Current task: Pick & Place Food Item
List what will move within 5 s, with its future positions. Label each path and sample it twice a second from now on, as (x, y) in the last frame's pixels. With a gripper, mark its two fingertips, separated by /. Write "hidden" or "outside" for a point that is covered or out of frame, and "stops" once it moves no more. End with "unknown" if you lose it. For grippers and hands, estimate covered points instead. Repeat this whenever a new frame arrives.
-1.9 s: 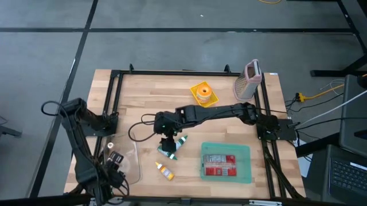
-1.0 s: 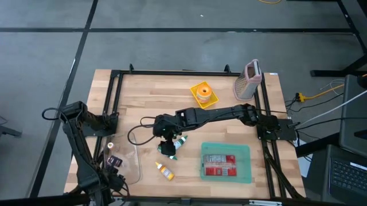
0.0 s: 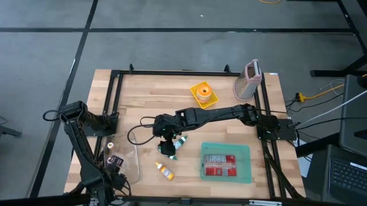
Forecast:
yellow squeeze bottle: (166, 172) (166, 172) (166, 172) (166, 172) (166, 172) (166, 172) (166, 172) (166, 172) (166, 172) (165, 171) (158, 169)
robot's left gripper: (114, 174)/(110, 180) (115, 175)/(110, 184) (131, 173)/(127, 182) (143, 151)/(140, 159) (156, 135)/(155, 143) (157, 139)/(155, 146) (138, 137)/(135, 146) (134, 141)/(132, 149) (135, 141)/(133, 150) (135, 142)/(133, 150) (134, 144)/(132, 152)
robot's right gripper: (159, 146)/(159, 136) (159, 147)/(159, 137) (157, 147)/(157, 137) (149, 133)/(149, 121) (177, 106)/(184, 98) (164, 150)/(171, 141) (165, 169)/(171, 160) (166, 179)/(172, 171) (167, 176)/(172, 169) (169, 177)/(172, 172) (161, 174)/(164, 171)

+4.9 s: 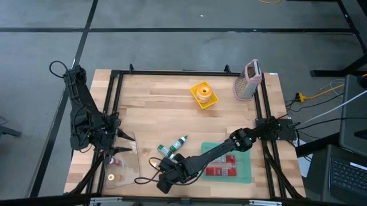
yellow squeeze bottle: (161, 170) (147, 164) (143, 164) (141, 165) stops
robot's left gripper: (135, 142)/(133, 150) (133, 147)/(130, 154) (136, 155)/(131, 161) (137, 159)/(133, 164) (138, 159)/(133, 164) (139, 160)/(135, 164) (140, 161)/(136, 164) (139, 164)/(135, 167) stops
robot's right gripper: (164, 174)/(166, 171) (154, 171)/(156, 168) (147, 169)/(149, 166) (147, 171)/(148, 167) (146, 172)/(148, 168) (147, 172)/(148, 169) (147, 173)/(148, 169) (147, 174)/(148, 170) (147, 174)/(148, 170) (147, 174)/(148, 171) (147, 177)/(149, 170)

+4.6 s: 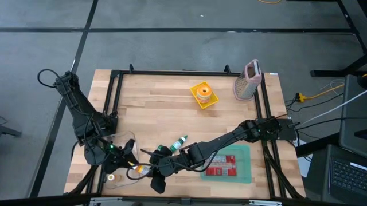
yellow squeeze bottle: (140, 168) (140, 168) (131, 150) (115, 136) hidden hidden hidden hidden hidden hidden hidden
robot's left gripper: (138, 165)/(135, 168) (136, 162)/(132, 165) (128, 146)/(125, 150) (115, 135)/(112, 139) (119, 139)/(115, 143) (124, 138)/(120, 142) (120, 142)/(117, 146) (126, 139)/(123, 143) stops

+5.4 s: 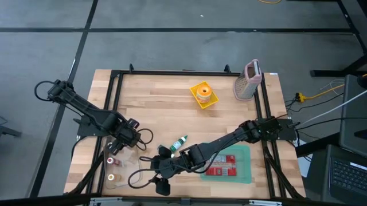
green squeeze bottle: (178, 144) (178, 144) hidden hidden hidden hidden hidden hidden hidden (134, 166) (134, 170)
robot's left gripper: (131, 138)/(125, 146) (141, 141)/(135, 149) (150, 134)/(146, 142) (126, 136)/(121, 144) (101, 137)/(93, 145) (93, 127)/(85, 134) (94, 129)/(85, 135) (114, 138)/(108, 144) (121, 150)/(116, 154) (122, 150)/(118, 154) (128, 157)/(124, 161)
robot's right gripper: (149, 181)/(151, 169) (150, 184)/(152, 171) (164, 153)/(172, 146) (169, 145)/(179, 143) (172, 145)/(181, 148) (169, 142)/(177, 146) (173, 143)/(177, 145) (173, 146)/(177, 147) (147, 152)/(151, 150) (134, 171)/(137, 167) (136, 182)/(138, 178)

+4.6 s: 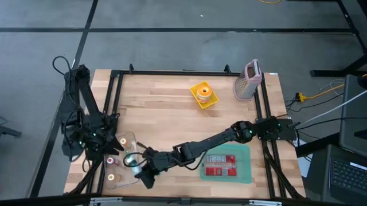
green squeeze bottle: (134, 166) (135, 171) (135, 174) (134, 174) (134, 174) (134, 175) stops
robot's left gripper: (123, 151)/(120, 155) (128, 158)/(124, 162) (128, 166)/(123, 169) (130, 166)/(125, 168) (133, 165)/(128, 167) (128, 169)/(124, 172) (132, 167)/(127, 170) (129, 171)/(125, 172) (129, 171)/(124, 173) (133, 172)/(128, 174) (134, 171)/(129, 173)
robot's right gripper: (135, 175)/(137, 172) (137, 183)/(138, 179) (137, 182)/(138, 179) (136, 181)/(137, 177) (135, 181)/(136, 178) (136, 183)/(136, 179) stops

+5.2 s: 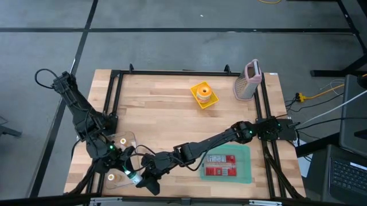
green squeeze bottle: (134, 177) (133, 172) (130, 158) (123, 149) hidden hidden hidden hidden hidden hidden hidden
robot's left gripper: (133, 171)/(130, 172) (133, 166)/(129, 168) (130, 152)/(126, 154) (122, 143)/(119, 146) (122, 146)/(118, 149) (126, 151)/(122, 154) (126, 152)/(122, 154) (127, 153)/(123, 156) (127, 153)/(123, 156) (128, 152)/(121, 157) (130, 158)/(122, 163)
robot's right gripper: (136, 186)/(137, 182) (136, 189)/(137, 182) (144, 182)/(147, 174) (151, 167)/(154, 159) (150, 164)/(154, 157) (150, 166)/(154, 158) (150, 166)/(154, 158) (150, 168)/(153, 159) (150, 168)/(153, 160) (150, 168)/(153, 160) (148, 168)/(150, 159)

